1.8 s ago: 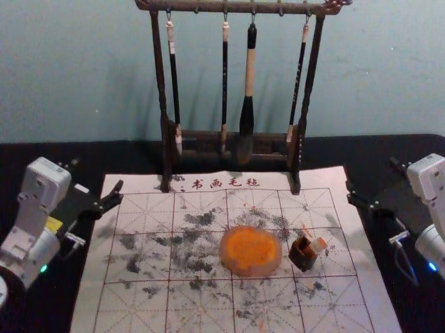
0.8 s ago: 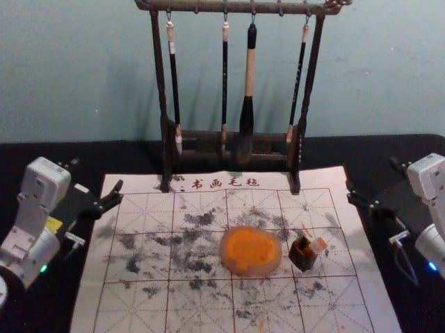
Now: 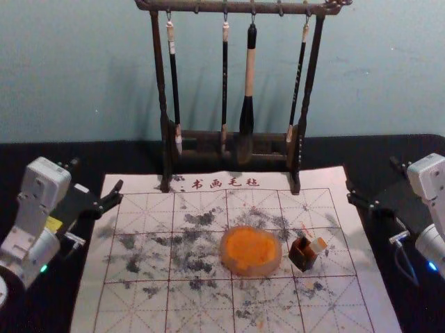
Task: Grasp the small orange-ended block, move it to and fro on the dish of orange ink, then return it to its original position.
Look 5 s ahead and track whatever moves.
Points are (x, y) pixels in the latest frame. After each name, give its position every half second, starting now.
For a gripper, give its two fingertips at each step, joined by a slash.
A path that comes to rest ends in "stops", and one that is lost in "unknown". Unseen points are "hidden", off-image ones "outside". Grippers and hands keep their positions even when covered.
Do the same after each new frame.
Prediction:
robot's right gripper: (350, 181)/(390, 159) (352, 179)/(393, 156) (326, 214)/(363, 186) (308, 243)/(341, 216) (304, 253)/(335, 227) (303, 252)/(334, 227) (304, 251)/(332, 228) (311, 245)/(325, 233) (319, 241)/(322, 239) stops

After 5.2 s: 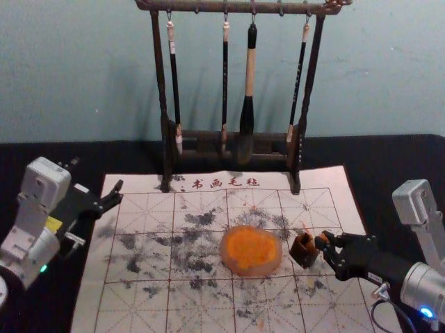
small orange-ended block: (315, 246) (316, 245) (316, 242) (318, 240) (319, 232) (318, 225) (319, 221) (324, 210) (327, 204) (320, 227) (315, 243)
small dark square holder: (304, 251) (305, 249) (305, 246) (306, 245) (308, 238) (309, 241) (308, 246) stops
robot's right gripper: (320, 238)/(323, 235) (320, 236)/(323, 233) (321, 233)/(325, 230) (323, 231)/(326, 229) (322, 223)/(326, 220) (324, 216)/(327, 213) (318, 228)/(321, 225) (327, 215)/(330, 212) (336, 188)/(339, 185) (328, 220)/(329, 216) (319, 235)/(320, 230)

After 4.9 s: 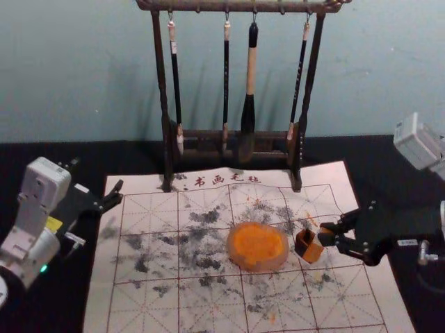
small orange-ended block: (318, 245) (305, 236) (290, 231) (276, 234) (262, 239) (253, 241) (253, 237) (262, 234) (268, 240) (264, 247) (257, 242)
robot's right gripper: (321, 234)/(322, 230) (309, 226)/(311, 222) (291, 221)/(293, 217) (276, 224)/(277, 220) (262, 227)/(263, 223) (252, 228)/(253, 224) (252, 224)/(254, 220) (261, 220)/(263, 216) (270, 228)/(271, 224) (262, 237)/(263, 233) (253, 231)/(254, 227)

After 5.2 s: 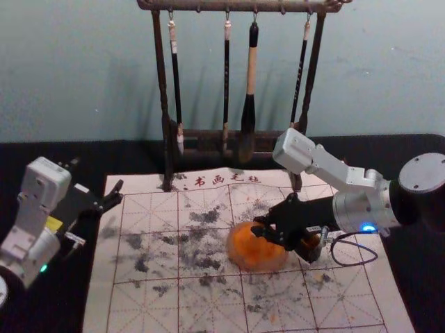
small orange-ended block: (254, 240) (261, 235) (264, 239) (260, 244) (257, 235) (261, 234) (265, 240) (257, 242) (253, 239) (257, 233) (265, 224)
robot's right gripper: (254, 227)/(255, 223) (261, 221)/(263, 217) (266, 229)/(268, 225) (258, 234)/(260, 230) (255, 223)/(256, 219) (264, 215)/(265, 211) (265, 228)/(266, 224) (256, 235)/(257, 231) (252, 227)/(253, 223) (259, 220)/(261, 216) (262, 216)/(264, 212)

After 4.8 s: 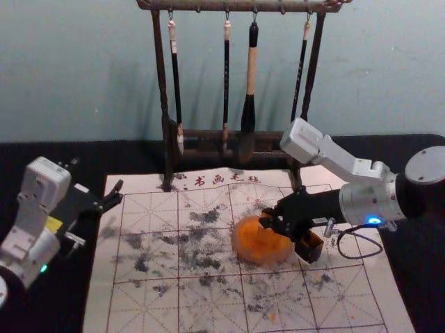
small orange-ended block: (261, 230) (271, 214) (302, 207) (311, 222) (315, 231) (315, 231) (314, 235) (313, 239) (312, 243) (312, 243) (314, 237)
robot's right gripper: (262, 218)/(263, 214) (270, 205)/(271, 201) (303, 197)/(305, 193) (314, 214)/(316, 210) (316, 221)/(318, 218) (315, 220)/(317, 217) (313, 229)/(315, 226) (312, 234)/(314, 230) (312, 234)/(314, 230) (312, 234)/(314, 230) (307, 240)/(315, 224)

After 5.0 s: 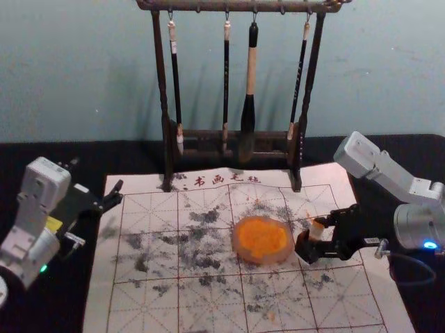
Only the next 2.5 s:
robot's right gripper: (307, 240)/(315, 224) (303, 249)/(319, 216) (301, 242)/(320, 206) (331, 180)/(369, 152) (360, 190)/(404, 168) (362, 192)/(405, 171)

